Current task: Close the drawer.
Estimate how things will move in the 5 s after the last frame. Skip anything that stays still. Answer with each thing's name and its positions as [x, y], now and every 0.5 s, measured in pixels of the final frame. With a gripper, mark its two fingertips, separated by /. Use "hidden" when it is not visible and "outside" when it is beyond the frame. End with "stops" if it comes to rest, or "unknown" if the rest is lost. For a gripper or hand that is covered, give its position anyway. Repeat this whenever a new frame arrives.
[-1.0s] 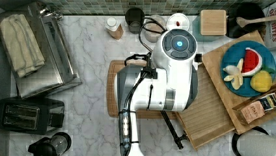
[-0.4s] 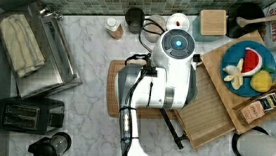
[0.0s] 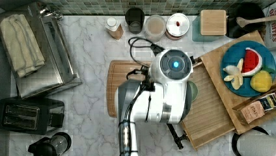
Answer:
wooden drawer with black handle: [198, 105] [198, 105] [198, 105] [198, 105] [198, 105] [198, 105] [199, 105] [201, 103] [204, 102] [212, 97] [227, 90]
small green bowl: [186, 91] [186, 91] [186, 91] [186, 91] [186, 91] [186, 91] [187, 91] [190, 90] [193, 88] [198, 85] hidden
gripper: [157, 78]/[153, 76] [144, 90]/[140, 90] [131, 92]/[128, 93] [135, 101]/[132, 102] [143, 110]/[140, 111] [154, 118]/[151, 119] [164, 120]/[161, 121] [167, 120]/[164, 122] [169, 119]/[167, 120] [176, 112]/[173, 114] [190, 102]/[188, 104]

